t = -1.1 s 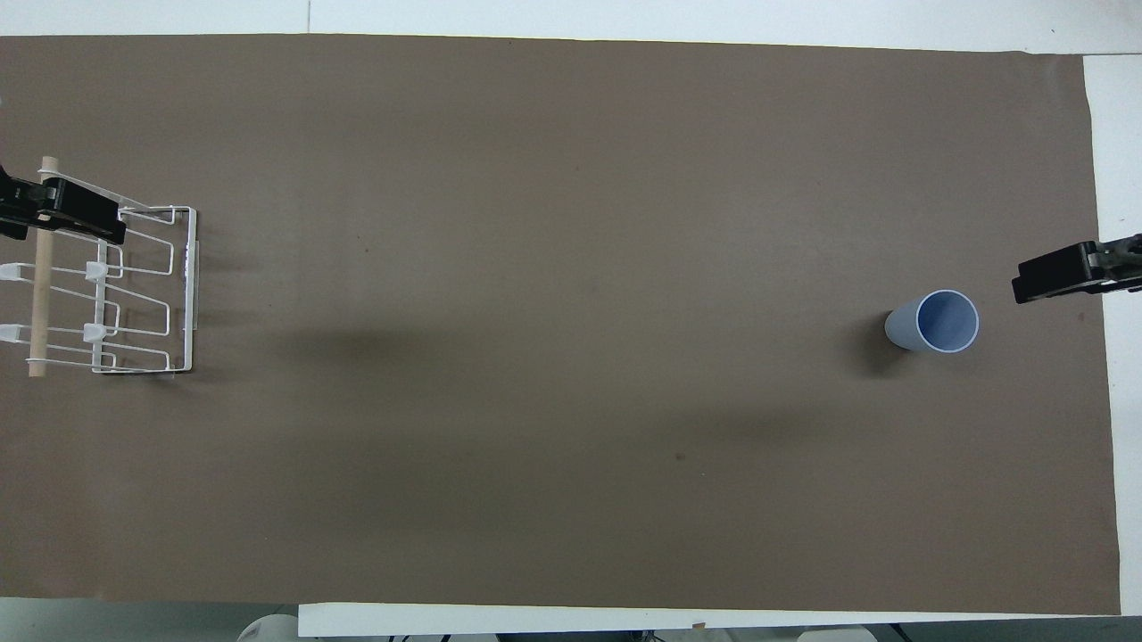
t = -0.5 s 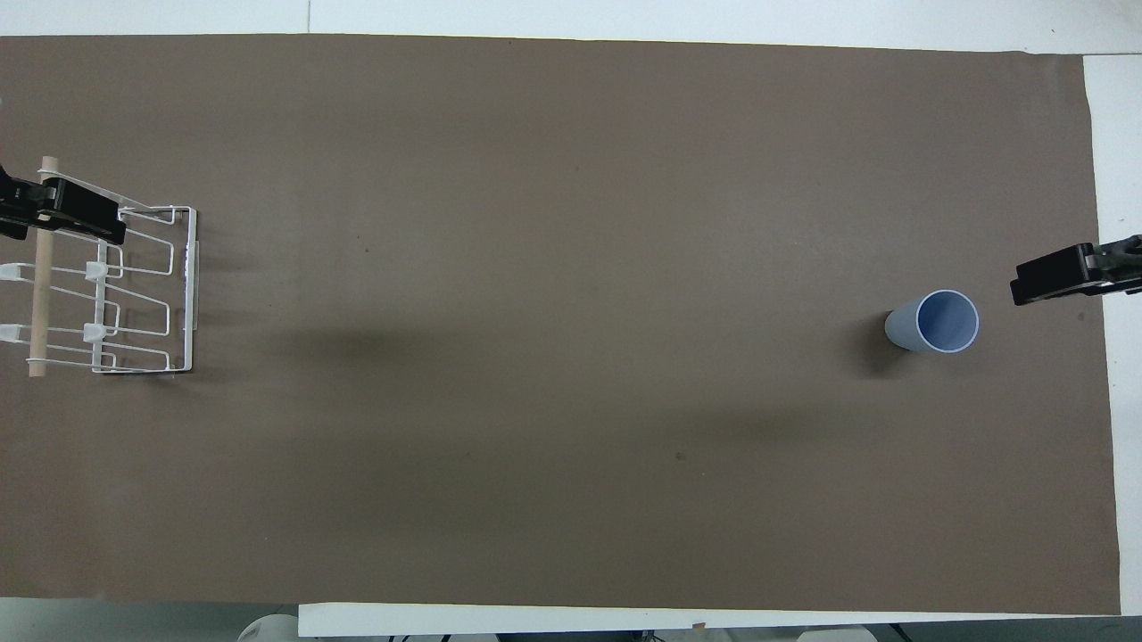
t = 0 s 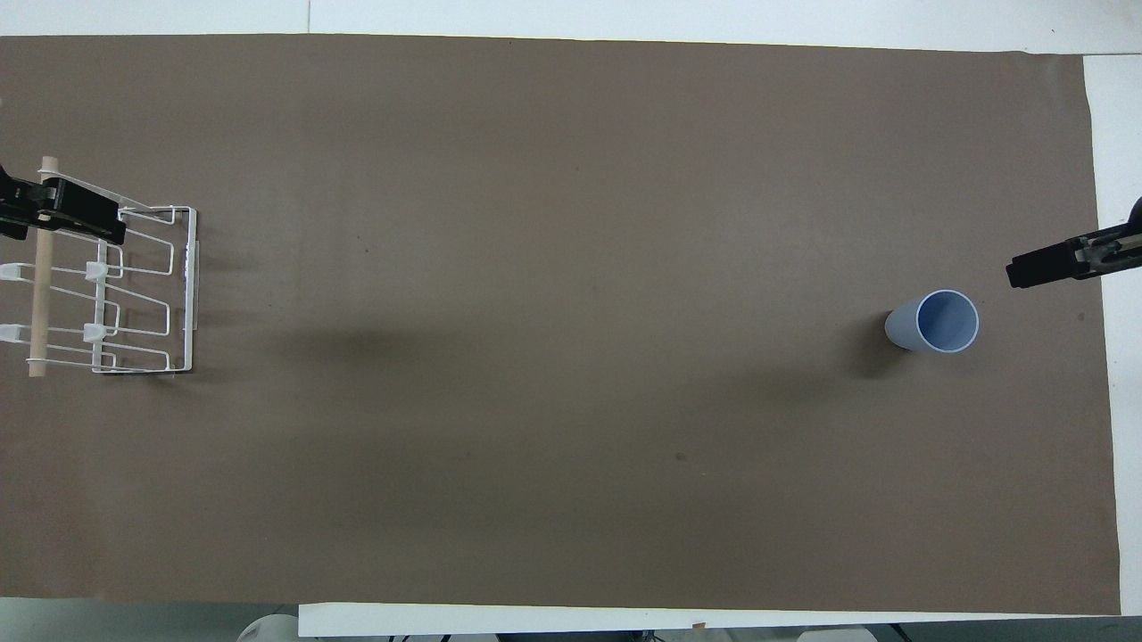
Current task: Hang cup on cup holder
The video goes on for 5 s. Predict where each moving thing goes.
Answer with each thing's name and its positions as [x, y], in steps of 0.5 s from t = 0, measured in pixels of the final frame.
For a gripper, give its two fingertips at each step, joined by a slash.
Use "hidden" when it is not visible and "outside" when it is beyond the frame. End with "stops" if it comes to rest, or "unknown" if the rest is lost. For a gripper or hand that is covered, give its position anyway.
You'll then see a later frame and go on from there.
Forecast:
blue cup: [933, 323] [933, 323] [933, 323] [930, 317] [925, 308] [818, 257] [666, 206] [543, 226] [475, 255] [454, 261] [458, 255]
robot's left gripper: [112, 232]/[20, 228] [112, 232]/[20, 228] [112, 232]/[19, 228] [112, 232]/[20, 228] [112, 232]/[19, 228] [112, 232]/[20, 229] [128, 242]/[34, 247] [303, 212]/[242, 280] [422, 212]/[400, 293] [447, 223]/[428, 297] [451, 231]/[438, 286]
robot's right gripper: [1110, 252]/[1017, 273] [1030, 274]/[961, 301] [1009, 290]/[953, 317] [977, 304]/[953, 316] [960, 299]/[958, 300] [845, 250]/[843, 249] [686, 224]/[684, 222] [570, 256]/[568, 254] [508, 282]/[505, 280] [493, 290]/[490, 288] [500, 284]/[497, 281]

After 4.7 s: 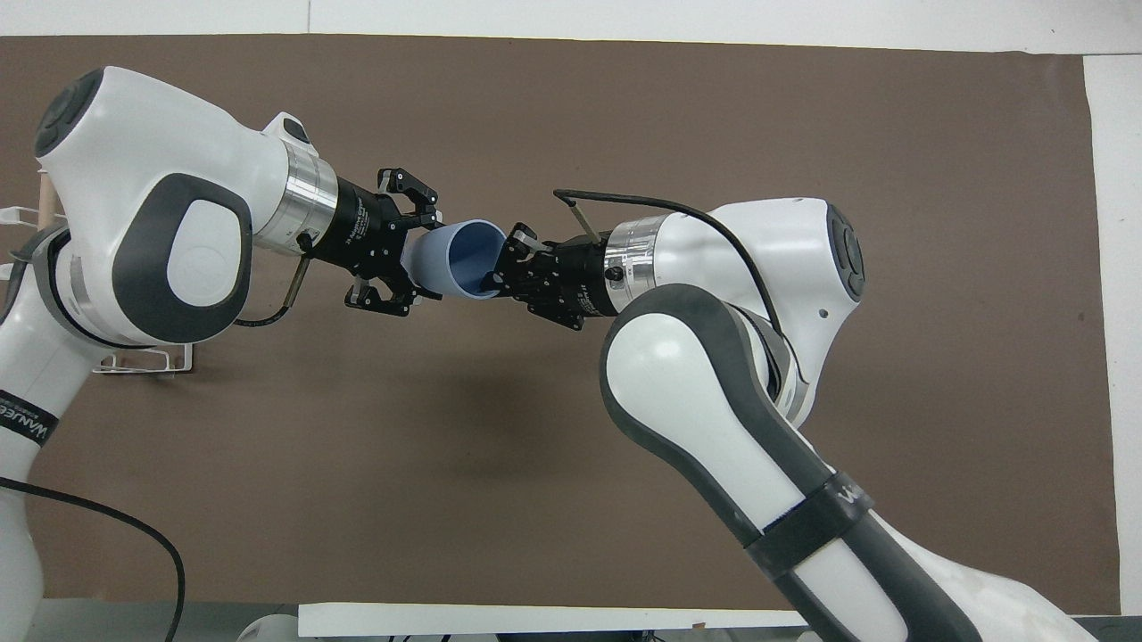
blue cup: [457, 259] [460, 251] [397, 262] hidden hidden [49, 155] [60, 186] [107, 212] hidden hidden [130, 232]
robot's left gripper: [449, 233]/[435, 289] [451, 229]/[440, 285] [382, 225]/[374, 278] [226, 208]/[201, 262] [45, 120]/[18, 179] [19, 121]/[2, 185] [31, 154]/[19, 212] [88, 178]/[77, 242] [13, 134]/[22, 222] outside outside
robot's right gripper: [497, 286]/[494, 284] [502, 285]/[494, 276] [621, 255]/[572, 209] [915, 242]/[831, 227] outside/[1028, 264] outside/[1047, 287] stops

